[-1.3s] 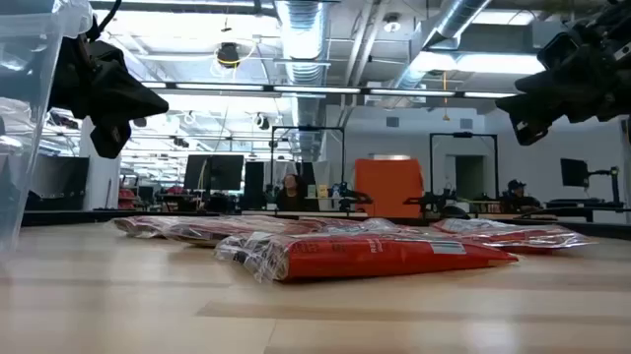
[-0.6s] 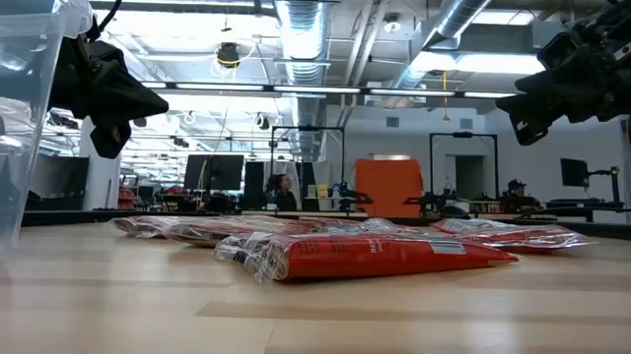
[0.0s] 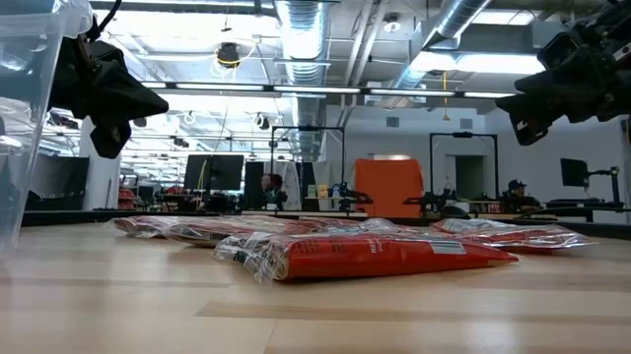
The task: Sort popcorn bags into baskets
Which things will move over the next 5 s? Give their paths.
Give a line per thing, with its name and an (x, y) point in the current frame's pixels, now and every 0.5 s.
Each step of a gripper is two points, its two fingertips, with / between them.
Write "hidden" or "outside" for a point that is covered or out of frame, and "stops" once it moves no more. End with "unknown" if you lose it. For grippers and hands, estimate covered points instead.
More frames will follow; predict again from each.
robot's left gripper: (168, 93)/(168, 93) (173, 97)/(173, 97) (175, 98)/(175, 98) (174, 82)/(176, 65) (170, 53)/(165, 25) (176, 25)/outside outside (210, 22)/outside (195, 94)/(215, 82) (170, 177)/(194, 166) (158, 220)/(184, 206)
robot's right gripper: (518, 89)/(499, 109) (518, 89)/(499, 109) (518, 89)/(499, 109) (499, 97)/(487, 114) (494, 79)/(484, 103) (482, 69)/(477, 94) (484, 46)/(478, 72) (495, 20)/(495, 41) (463, 87)/(468, 108) (439, 145)/(442, 160) (423, 152)/(428, 166)

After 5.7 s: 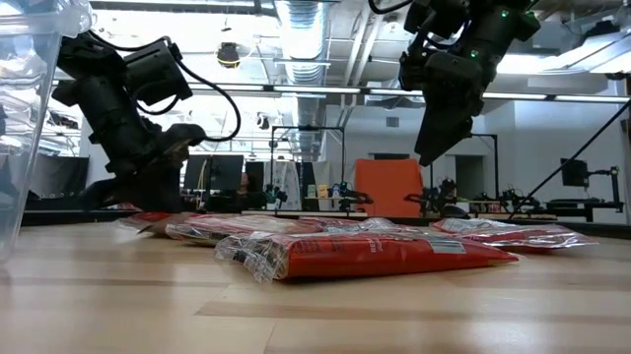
red popcorn bag: (183, 224) (192, 197) (195, 44) hidden hidden hidden hidden hidden hidden hidden hidden
red popcorn bag: (254, 231) (260, 231) (277, 233) stops
red popcorn bag: (361, 256) (361, 256) (341, 268) stops
robot's left gripper: (159, 224)/(160, 223) (194, 162)/(194, 162) (188, 10)/(188, 10) outside outside outside outside outside outside (203, 47)/(211, 23) (259, 162)/(280, 147)
robot's right gripper: (419, 149)/(424, 164) (419, 149)/(424, 164) (414, 147)/(419, 161) (408, 145)/(414, 159) (406, 146)/(413, 160) (402, 144)/(409, 158) (402, 144)/(409, 158) (402, 144)/(409, 158) (402, 145)/(407, 158) (399, 144)/(406, 157) (429, 167)/(439, 173)

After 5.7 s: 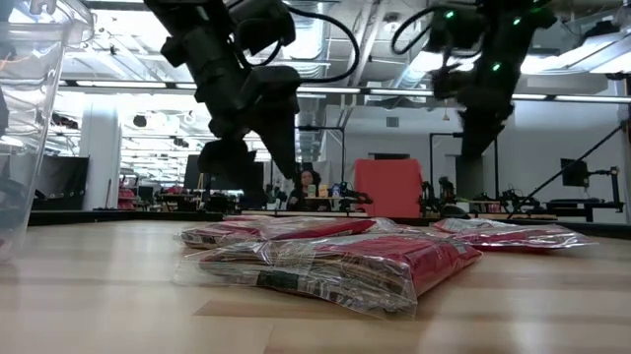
red popcorn bag: (277, 233) (282, 233) (287, 233) (283, 220) (268, 193) hidden hidden hidden hidden hidden hidden
clear plastic bin: (25, 126) (25, 126) (25, 126) (25, 126) (25, 126) (25, 126) (25, 126) (26, 126) (32, 128) (37, 130) (39, 130)
robot's left gripper: (272, 185)/(298, 157) (266, 209)/(294, 182) (265, 241)/(291, 219) (279, 247)/(280, 246) (293, 140)/(293, 140) outside outside outside outside outside outside
robot's right gripper: (468, 160)/(476, 159) (495, 87)/(515, 100) (503, 86)/(522, 99) (503, 87)/(522, 100) (503, 87)/(522, 99) (504, 87)/(522, 99) (503, 87)/(522, 99) (500, 94)/(519, 105) stops

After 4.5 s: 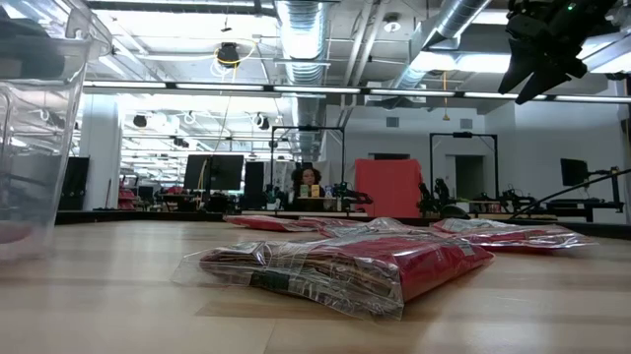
red popcorn bag: (282, 223) (282, 223) (282, 223) (282, 223) (282, 223) (282, 223) (291, 224) (311, 222) (310, 208) (285, 179) (266, 164)
robot's left gripper: outside outside (232, 63)/(245, 43) (259, 183)/(284, 177) (251, 195)/(281, 193) (231, 205)/(263, 206) (241, 225)/(273, 225) (252, 230)/(273, 228) (274, 225)/(274, 225) (288, 146)/(288, 146) (266, 61)/(266, 61)
robot's right gripper: (500, 94)/(519, 105) (498, 93)/(516, 104) (497, 92)/(516, 104) (497, 92)/(516, 104) (497, 92)/(516, 104) (496, 95)/(515, 106) (494, 100)/(513, 110) (494, 100)/(512, 110) (494, 100)/(512, 110) (493, 100)/(511, 109) (488, 97)/(506, 106)

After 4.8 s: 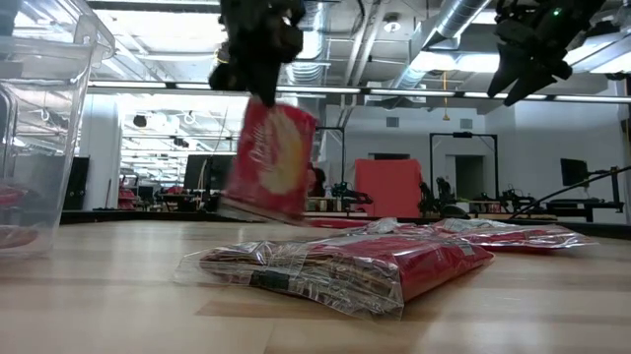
red popcorn bag: (270, 161) (259, 169) (266, 228) (266, 228) (266, 228) (265, 228) (253, 223) (256, 209) (279, 96) (271, 2) hidden
robot's left gripper: (271, 88)/(271, 88) (266, 49)/(266, 49) (263, 69)/(268, 63) (254, 162)/(240, 156) (307, 177)/(275, 178) (297, 214)/(256, 210) (267, 234)/(253, 233) (277, 197)/(276, 197) (288, 103)/(288, 103) outside outside

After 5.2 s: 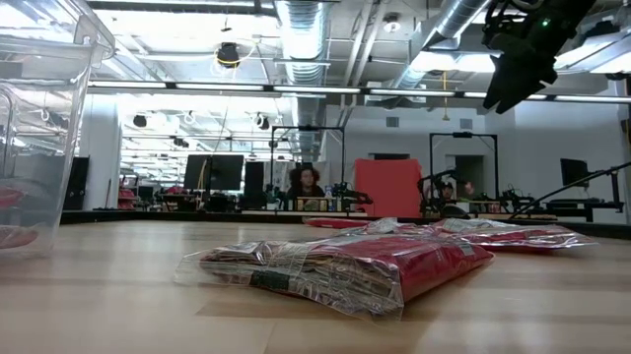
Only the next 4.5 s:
red popcorn bag: (3, 197) (3, 197) (3, 197) (4, 200) (6, 208) stops
robot's left gripper: outside outside outside outside outside outside outside (273, 5)/outside (317, 157)/(349, 122) (304, 171)/(347, 144)
robot's right gripper: (485, 108)/(499, 115) (470, 104)/(485, 111) (466, 122)/(480, 126) (468, 124)/(484, 128) stops

